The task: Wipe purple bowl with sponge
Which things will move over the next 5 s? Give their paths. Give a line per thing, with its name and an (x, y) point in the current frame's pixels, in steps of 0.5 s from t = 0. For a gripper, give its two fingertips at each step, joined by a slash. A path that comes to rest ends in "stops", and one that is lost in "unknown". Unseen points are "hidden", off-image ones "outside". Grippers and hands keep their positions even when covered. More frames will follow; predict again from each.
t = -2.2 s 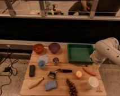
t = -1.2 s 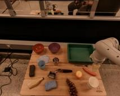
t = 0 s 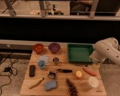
robot's right gripper: (94, 71)/(90, 57) (92, 72)/(88, 58) (89, 77)/(85, 62) (86, 82)/(80, 66) (86, 82)/(80, 66) (81, 90)/(74, 74) (76, 94)/(67, 78) outside/(65, 80) outside/(62, 85) outside/(53, 90) outside/(46, 89)

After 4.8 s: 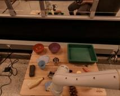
robot's right gripper: outside/(48, 90) outside/(46, 89) outside/(45, 88) outside/(44, 84) (53, 95)/(44, 82) (53, 93)/(45, 81) (53, 93)/(46, 81) (54, 93)/(47, 82) (52, 89)/(49, 85) (51, 88)/(50, 87) (51, 88)/(50, 87)

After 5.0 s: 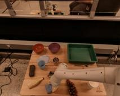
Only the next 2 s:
blue sponge: (51, 88) (48, 88) (45, 87) (43, 86) (43, 78)
robot's right gripper: (51, 88)/(50, 87) (47, 88)/(47, 87) (43, 86)/(42, 85) (43, 86)/(42, 85) (43, 79)/(43, 78)

